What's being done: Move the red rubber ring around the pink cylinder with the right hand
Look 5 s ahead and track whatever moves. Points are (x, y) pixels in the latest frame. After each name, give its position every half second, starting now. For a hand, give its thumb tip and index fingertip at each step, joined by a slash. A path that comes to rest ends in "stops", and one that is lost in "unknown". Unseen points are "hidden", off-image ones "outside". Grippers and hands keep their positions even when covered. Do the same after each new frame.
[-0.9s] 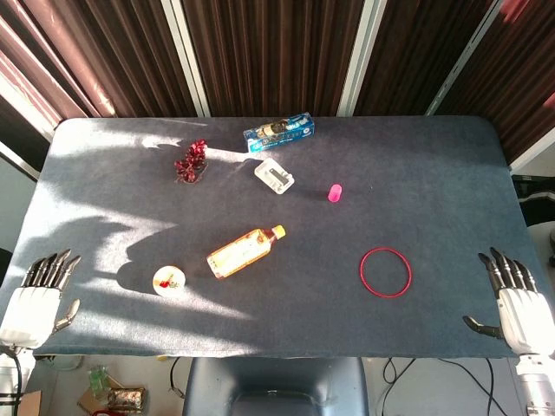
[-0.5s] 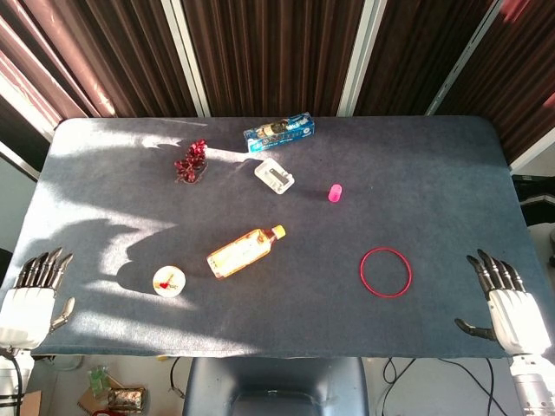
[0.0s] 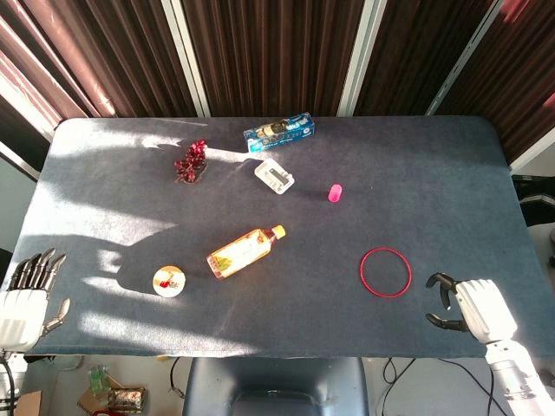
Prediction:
red rubber ring: (386, 272) (386, 272) (386, 272) (386, 272) (386, 272) (386, 272) (386, 272) (388, 270) (391, 266) (389, 234) (372, 198)
right robot hand: (427, 315)/(427, 286) (405, 305)/(403, 293) (397, 301)/(396, 293) (393, 298)/(393, 292) (391, 298)/(391, 292) (391, 298)/(390, 292) (392, 299)/(390, 292) (393, 297)/(392, 292) (393, 294)/(393, 288) (387, 262)/(387, 257) (369, 225)/(369, 220)

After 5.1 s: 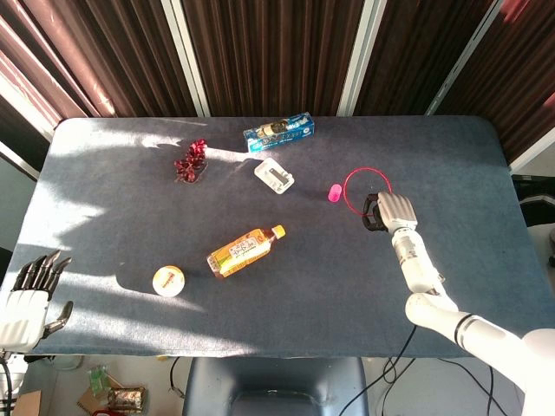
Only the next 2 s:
red rubber ring: (368, 192) (336, 192) (321, 196) (319, 200) (319, 201)
right robot hand: (364, 218)/(365, 212) (334, 217)/(335, 212) (322, 219)/(321, 212) (321, 226)/(321, 205) (373, 251)/(375, 213)

